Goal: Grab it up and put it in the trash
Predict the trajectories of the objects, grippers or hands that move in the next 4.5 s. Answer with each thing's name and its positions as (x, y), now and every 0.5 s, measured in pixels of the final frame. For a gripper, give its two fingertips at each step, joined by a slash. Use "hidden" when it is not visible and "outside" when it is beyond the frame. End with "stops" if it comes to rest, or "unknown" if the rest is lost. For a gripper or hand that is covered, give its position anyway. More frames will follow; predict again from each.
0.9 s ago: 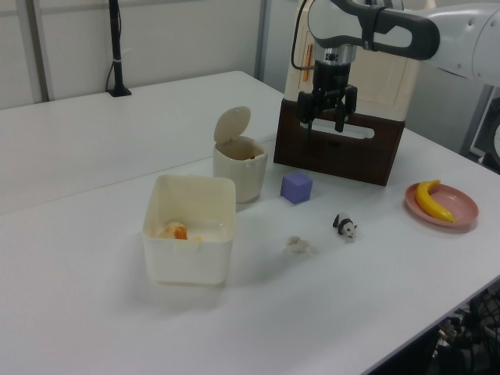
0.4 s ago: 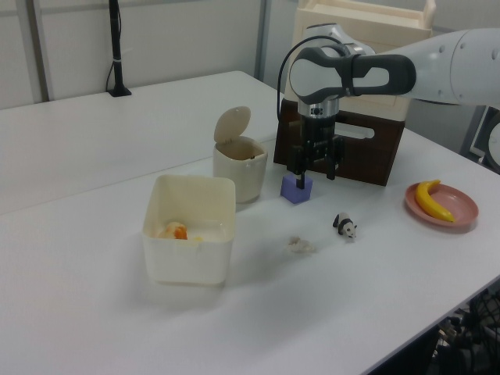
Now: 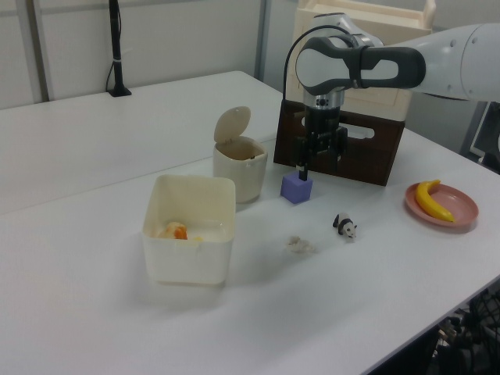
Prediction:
crumpled white paper: (299, 245) (299, 245) (299, 245) (299, 245) (299, 245) (288, 235) (269, 186) (252, 133) hidden hidden
gripper: (331, 171)/(304, 180) (332, 171)/(305, 180) (336, 176)/(309, 185) (331, 198)/(305, 208) (320, 233)/(298, 247) (305, 243)/(294, 251) (278, 180)/(277, 180) (263, 137)/(262, 137) (262, 140)/(242, 144) (305, 136)/(273, 144)

